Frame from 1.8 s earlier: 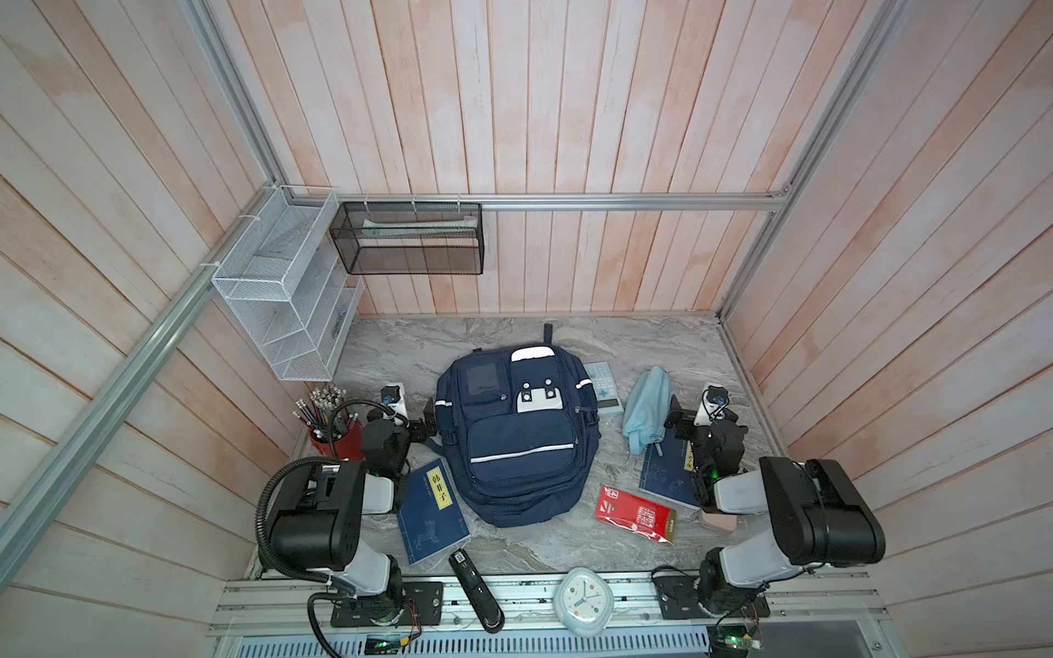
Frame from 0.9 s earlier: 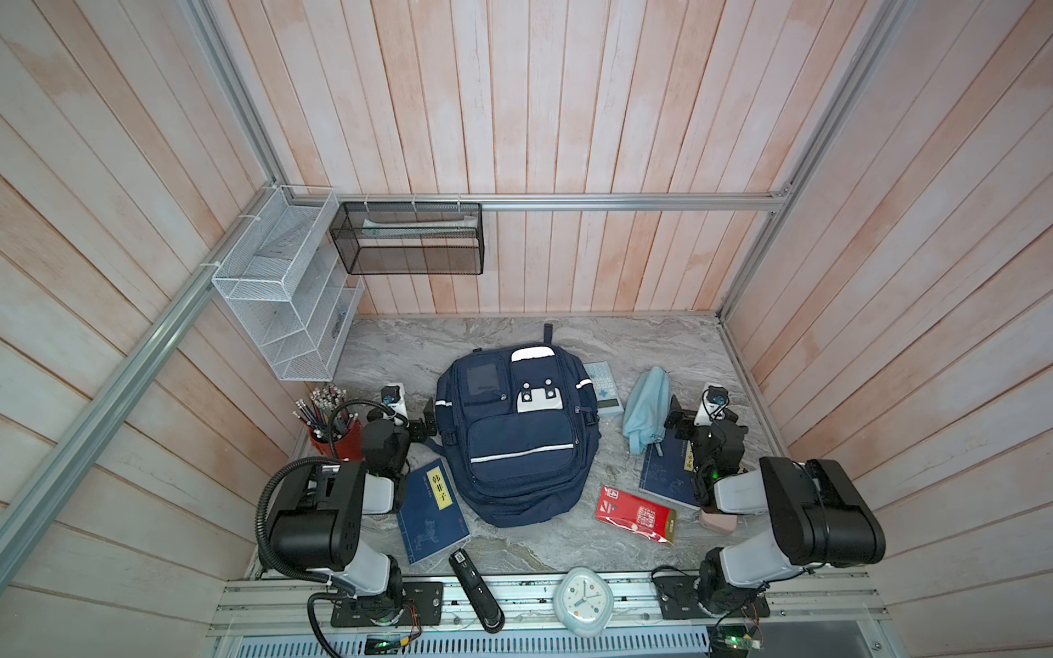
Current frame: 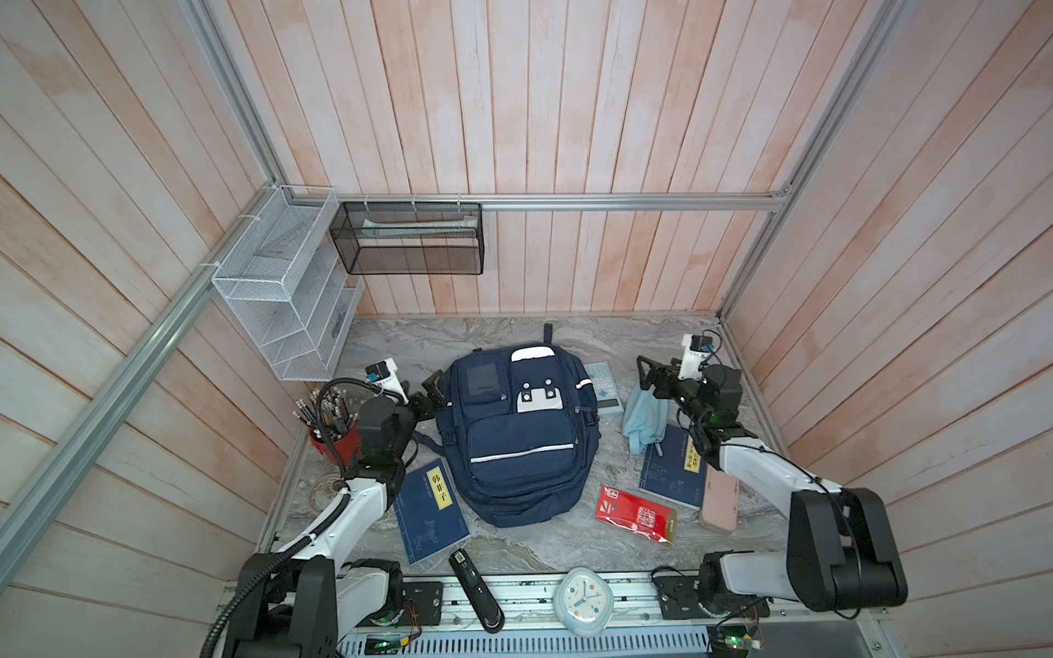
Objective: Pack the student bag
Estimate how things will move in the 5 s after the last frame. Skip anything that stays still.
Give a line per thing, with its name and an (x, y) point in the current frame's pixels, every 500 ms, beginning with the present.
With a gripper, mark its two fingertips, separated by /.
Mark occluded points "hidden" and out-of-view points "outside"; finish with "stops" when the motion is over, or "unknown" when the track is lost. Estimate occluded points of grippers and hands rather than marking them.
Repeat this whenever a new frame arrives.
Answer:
navy backpack: (517, 431) (520, 429) (517, 413) (512, 392) (512, 390) (513, 391) (504, 393) (498, 393) (498, 389) (502, 371) (503, 362)
robot's left gripper: (409, 382)/(441, 373) (453, 415)/(471, 408) (472, 379)/(474, 378) (475, 348)/(477, 347) (460, 335)/(478, 326) (482, 421)/(503, 413) (469, 389)/(483, 382) (458, 359)/(482, 349) (501, 442)/(520, 439) (479, 415)/(494, 410) (472, 416)/(487, 411)
robot's right gripper: (638, 359)/(669, 361) (576, 373)/(592, 373) (577, 373)/(580, 373) (572, 376)/(575, 376) (564, 391)/(576, 388) (559, 392)/(566, 391) (538, 411)/(541, 411) (535, 412)/(547, 404) (564, 399)/(578, 382) (551, 427)/(557, 418) (562, 415)/(568, 389)

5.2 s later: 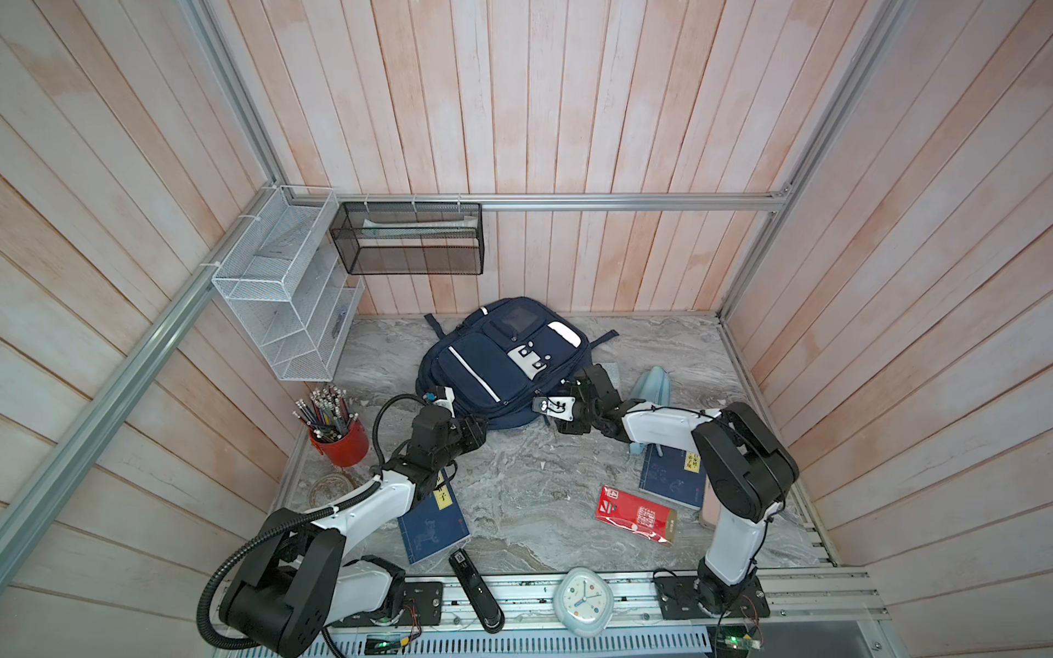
navy backpack: (503, 362) (498, 364) (487, 367) (484, 374) (488, 375) (479, 374) (477, 377) (479, 377) (490, 377) (497, 378) (512, 380)
robot's left gripper: (472, 425)/(487, 419) (487, 435)/(503, 431) (508, 441)/(525, 443) (522, 426)/(522, 426) (499, 431)/(499, 431) (506, 439)/(520, 441) (510, 422)/(512, 422) (489, 433)/(490, 433) (482, 444)/(483, 444) (496, 445)/(497, 445) (448, 422)/(449, 422)
robot's right gripper: (555, 421)/(558, 392) (541, 404)/(541, 402) (526, 408)/(526, 407) (521, 417)/(521, 416) (533, 419)/(534, 418) (514, 410)/(514, 409) (514, 417)/(514, 415) (518, 418)/(519, 416) (535, 427)/(539, 416) (504, 433)/(506, 426) (526, 437)/(526, 436)

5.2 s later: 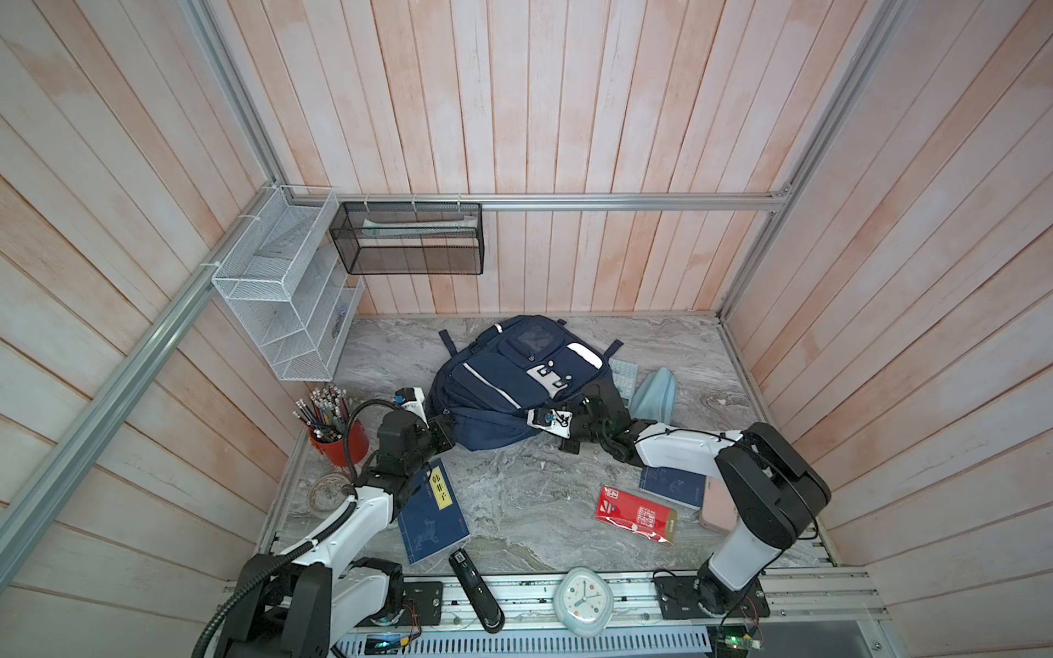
robot's left gripper: (451, 418)/(452, 418) (504, 450)/(505, 450) (514, 445)/(514, 445) (463, 424)/(464, 424) (511, 460)/(511, 460) (528, 456)/(529, 456) (466, 429)/(467, 429) (457, 417)/(457, 417) (437, 416)/(467, 404) (431, 474)/(456, 456) (431, 479)/(446, 463)
robot's right gripper: (536, 427)/(536, 426) (532, 440)/(540, 412) (523, 442)/(523, 440) (538, 432)/(538, 429) (552, 433)/(564, 406) (539, 454)/(540, 448) (546, 452)/(546, 450) (553, 448)/(553, 446) (544, 450)/(566, 417) (499, 464)/(520, 451) (458, 497)/(469, 488)

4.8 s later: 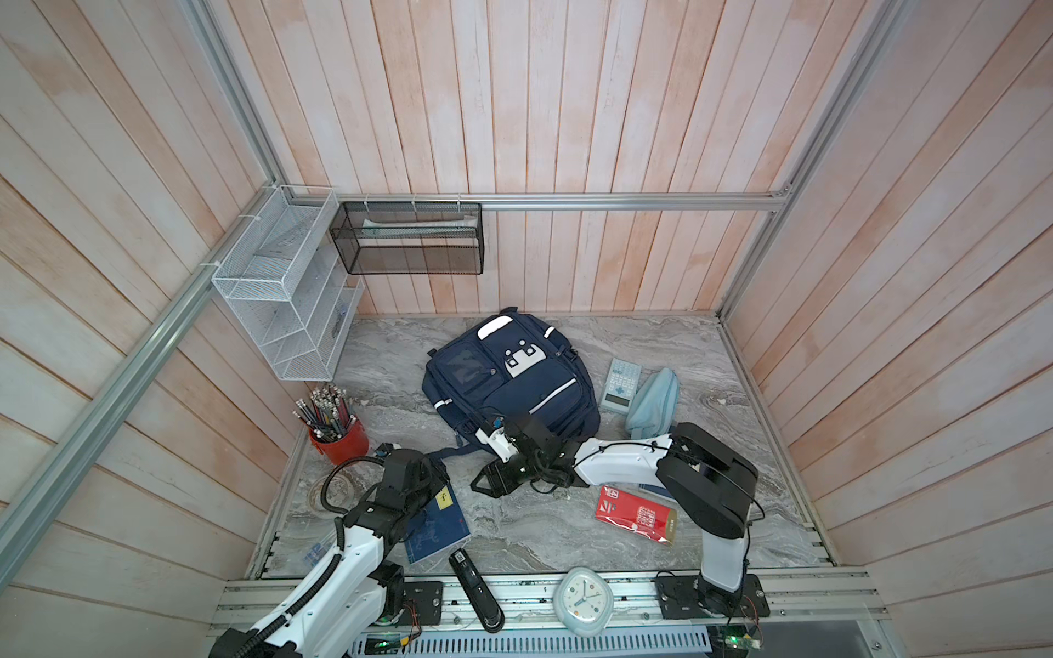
blue book with yellow label: (429, 512) (429, 512) (436, 507) (462, 489) (464, 487) (466, 474) (569, 398) (640, 401) (615, 418) (559, 396) hidden
robot's left gripper: (426, 485)/(443, 467) (435, 477)/(448, 462) (440, 477)/(453, 462) (431, 479)/(450, 461) (432, 482)/(448, 467) (432, 468)/(452, 454) (502, 406)/(528, 411) (549, 404)/(569, 418) (555, 392)/(555, 392) (540, 351)/(540, 351) (535, 350)/(536, 350)
robot's right gripper: (471, 488)/(486, 478) (447, 497)/(455, 491) (449, 489)/(449, 489) (484, 471)/(485, 471) (475, 474)/(485, 471) (482, 455)/(483, 455) (593, 393)/(594, 393) (665, 401)/(667, 402) (646, 417)/(647, 417) (585, 403)/(586, 404) (528, 361)/(528, 361)

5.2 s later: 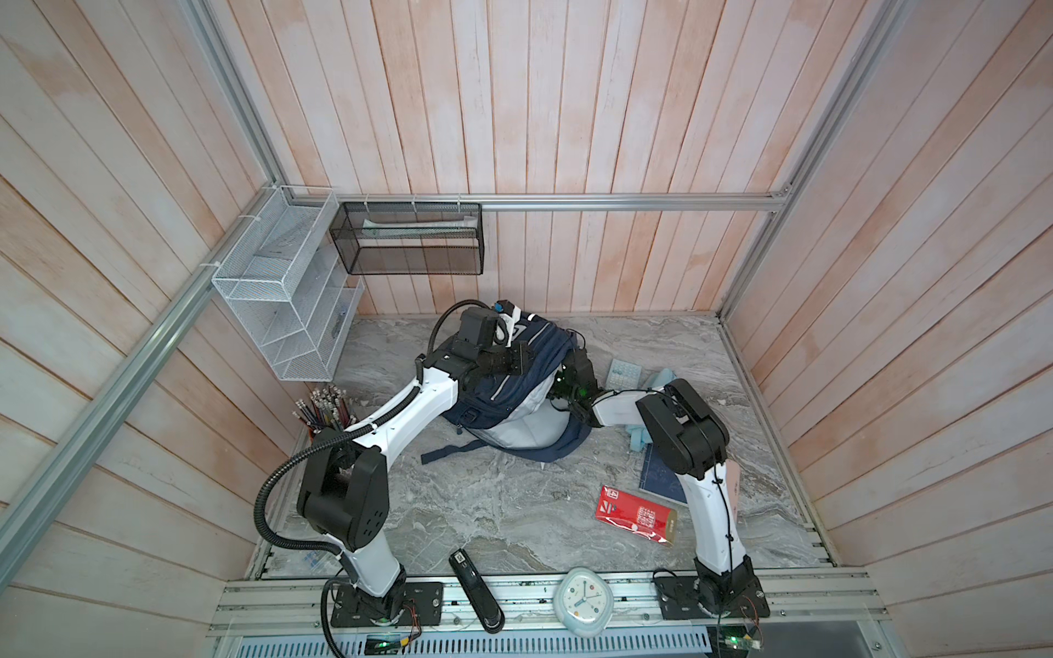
blue book with yellow label: (675, 466) (675, 466) (675, 466) (675, 465) (676, 463) (677, 460) (686, 444) (706, 408) (597, 413) (577, 409) (579, 418)
robot's left gripper: (534, 354)/(534, 354) (535, 368)/(536, 368) (546, 384)/(577, 386) (620, 442)/(645, 450) (634, 476)/(653, 482) (649, 475)/(669, 481) (648, 475)/(673, 485) (627, 442)/(649, 450) (585, 425)/(597, 432) (572, 418)/(573, 419) (569, 428)/(570, 429)
robot's right gripper: (517, 361)/(527, 373) (552, 391)/(571, 400) (654, 417)/(684, 438) (676, 448)/(706, 473) (679, 456)/(705, 475) (702, 460)/(703, 460) (717, 445)/(718, 446) (727, 403)/(728, 404) (622, 404)/(623, 404) (599, 402)/(617, 401) (593, 406)/(593, 405)

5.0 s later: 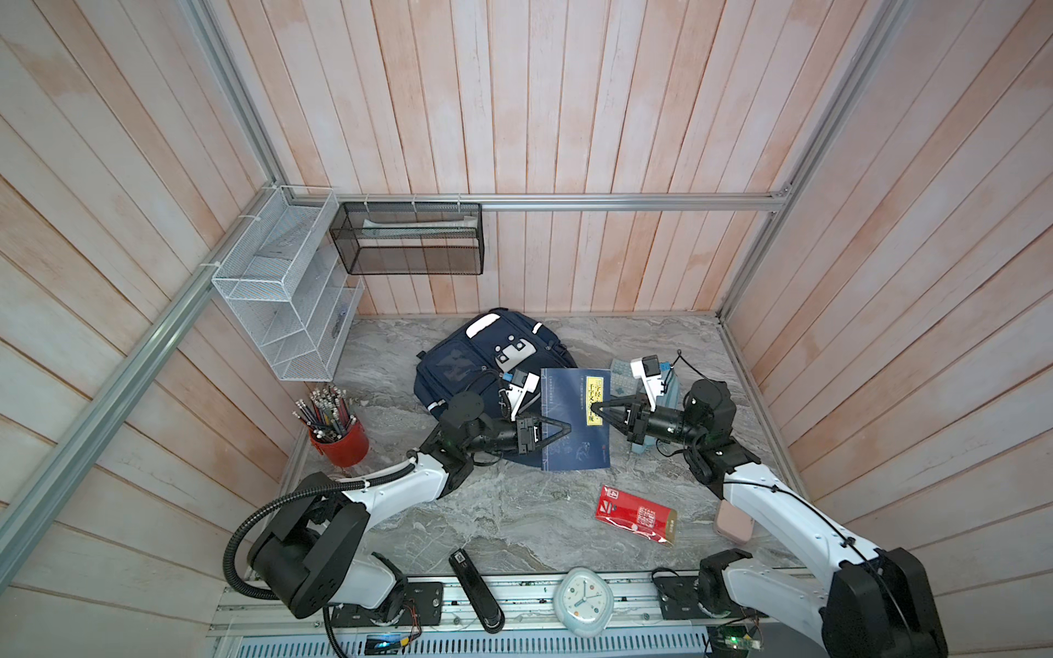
blue book with yellow label: (576, 419) (627, 395) (612, 410) (592, 428) (551, 405) hidden hidden hidden hidden hidden hidden
robot's left gripper: (570, 428)/(571, 429) (537, 387)/(558, 394) (529, 412)/(550, 424) (535, 380)/(536, 381) (520, 355)/(521, 355) (522, 364)/(522, 364) (524, 379)/(525, 379) (481, 396)/(502, 388) (443, 419)/(459, 406) (458, 417)/(460, 415) (468, 412)/(468, 412)
robot's right gripper: (593, 406)/(593, 405) (646, 389)/(648, 389) (647, 407)/(648, 407) (614, 424)/(615, 424) (545, 377)/(546, 378) (514, 369)/(524, 380) (556, 414)/(572, 421) (537, 472)/(560, 467) (537, 467)/(562, 461) (547, 451)/(569, 448) (557, 439)/(580, 437)

